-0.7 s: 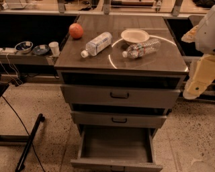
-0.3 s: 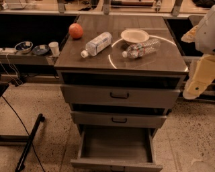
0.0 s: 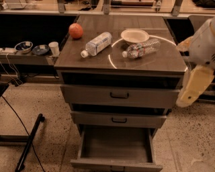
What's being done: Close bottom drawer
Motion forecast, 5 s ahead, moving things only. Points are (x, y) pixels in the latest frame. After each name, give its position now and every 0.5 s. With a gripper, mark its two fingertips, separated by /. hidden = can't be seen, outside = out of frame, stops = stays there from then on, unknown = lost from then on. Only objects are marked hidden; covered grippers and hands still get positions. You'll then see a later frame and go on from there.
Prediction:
robot gripper with yellow fingers: (177, 48)/(180, 104) (162, 80)/(165, 135) (156, 94)/(158, 146) (152, 106)/(152, 153) (144, 120)/(144, 164) (141, 127)/(142, 167) (138, 135)/(140, 169) (133, 144)/(135, 171) (131, 149)/(133, 171) (132, 156)/(133, 171) (132, 168)/(133, 171)

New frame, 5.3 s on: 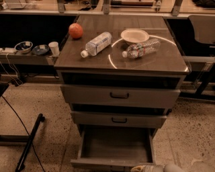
gray drawer with black handle: (117, 149) (117, 149) (117, 146) (117, 144) (117, 143) (117, 141) (117, 139) (117, 136) (117, 133) stops
robot gripper with yellow fingers: (131, 170)/(132, 171) (129, 168)/(129, 169) (128, 163)/(128, 165) (127, 160)/(127, 162) (127, 156)/(127, 158) (126, 152)/(126, 154) (126, 148)/(126, 150) (125, 144)/(124, 146) (124, 140)/(124, 142) (126, 142)/(126, 143) (128, 143)/(128, 145)

